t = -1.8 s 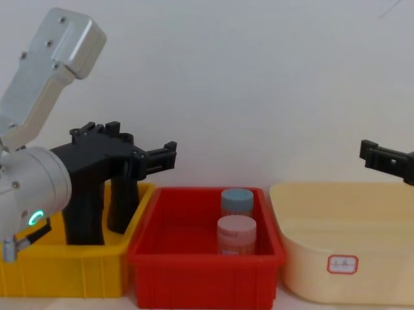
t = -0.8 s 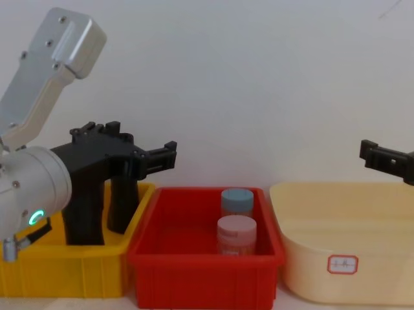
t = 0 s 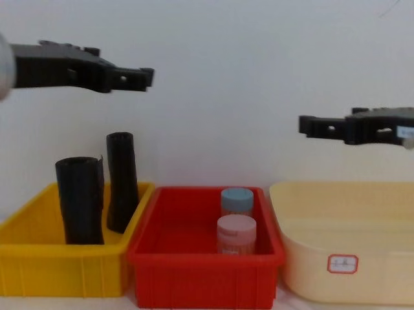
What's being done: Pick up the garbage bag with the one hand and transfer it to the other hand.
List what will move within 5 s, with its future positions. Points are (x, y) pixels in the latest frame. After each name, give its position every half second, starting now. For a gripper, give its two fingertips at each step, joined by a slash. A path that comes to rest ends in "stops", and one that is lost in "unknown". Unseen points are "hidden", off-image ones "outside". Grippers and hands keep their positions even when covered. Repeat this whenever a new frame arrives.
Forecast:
left gripper: (149, 79)/(94, 57) (91, 110)/(42, 88) (65, 147)/(21, 124) (71, 166)/(28, 142) (72, 174)/(37, 152) (96, 182)/(62, 168) (108, 188)/(82, 178) (117, 194)/(101, 186) (119, 195)/(105, 187) stops
right gripper: (303, 125)/(356, 116) (258, 128)/(305, 120) (225, 145)/(265, 137) (208, 163)/(247, 155) (201, 173)/(239, 165) (200, 178)/(239, 170) (202, 190)/(239, 182) (204, 204)/(240, 196) (207, 215)/(242, 206) stops

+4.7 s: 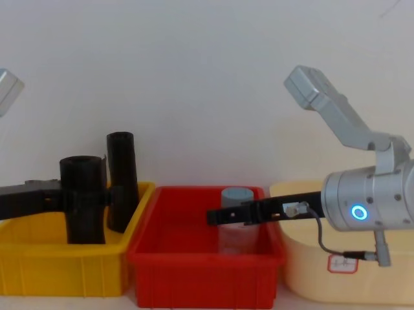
black garbage bag roll: (85, 214) (85, 214) (85, 214) (85, 214) (85, 214) (85, 214) (91, 195) (100, 171) (108, 147) (175, 81) (258, 89)
pink-lidded toothpick jar: (238, 245) (236, 242) (235, 242) (235, 245) (231, 247) (229, 247) (231, 234) (234, 216) (237, 199) (290, 122) (362, 118)
left gripper: (119, 195)/(105, 187) (119, 195)/(105, 187) (119, 195)/(105, 187) (119, 195)/(105, 187) (119, 195)/(105, 187) (117, 195)/(106, 188) (121, 173)/(110, 167) (126, 146)/(114, 141) (131, 119)/(118, 115) (197, 53)/(184, 52) (282, 60)/(268, 59)
right gripper: (210, 218)/(244, 209) (206, 216)/(241, 207) (205, 218)/(239, 208) (206, 228)/(238, 217) (209, 231)/(226, 223) (211, 232)/(221, 225) (214, 216)/(223, 210) (217, 196)/(227, 190) (221, 176)/(230, 170) (275, 100)/(285, 96) (347, 95)/(357, 91)

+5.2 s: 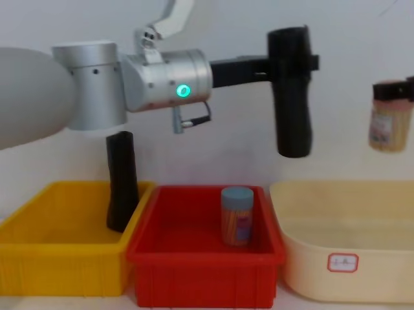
black garbage bag roll: (291, 92) (330, 106) (339, 109) (342, 111) (343, 112) (343, 112) (343, 112) (343, 112) (344, 111) (345, 110) (348, 109)
pink-lidded toothpick jar: (391, 116) (404, 171) (392, 231) (379, 232) (384, 235) stops
left gripper: (316, 63)/(302, 62) (356, 77)/(343, 75) (367, 80)/(353, 78) (370, 82)/(356, 80) (371, 82)/(357, 80) (371, 83)/(357, 80) (371, 83)/(357, 80) (371, 83)/(357, 80) (372, 83)/(357, 80) (373, 83)/(356, 80) (376, 83)/(350, 80)
right gripper: (376, 92)/(386, 89) (389, 145)/(400, 141) (381, 161)/(413, 154) (370, 157)/(409, 150) (348, 147)/(384, 140) (327, 141)/(370, 133) (325, 142)/(362, 134) (318, 143)/(345, 135) (314, 139)/(335, 133) (317, 137)/(333, 133) (322, 135)/(334, 132)

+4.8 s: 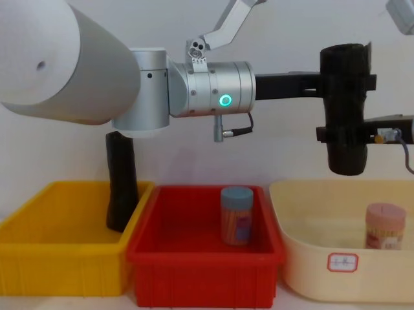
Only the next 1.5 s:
black garbage bag roll: (345, 109) (353, 109) (380, 119) (377, 157)
left gripper: (373, 83)/(356, 80) (380, 84)/(340, 80) stops
right gripper: (319, 135)/(331, 132) (327, 134)/(339, 132) (354, 141)/(366, 138) (357, 146)/(369, 142)

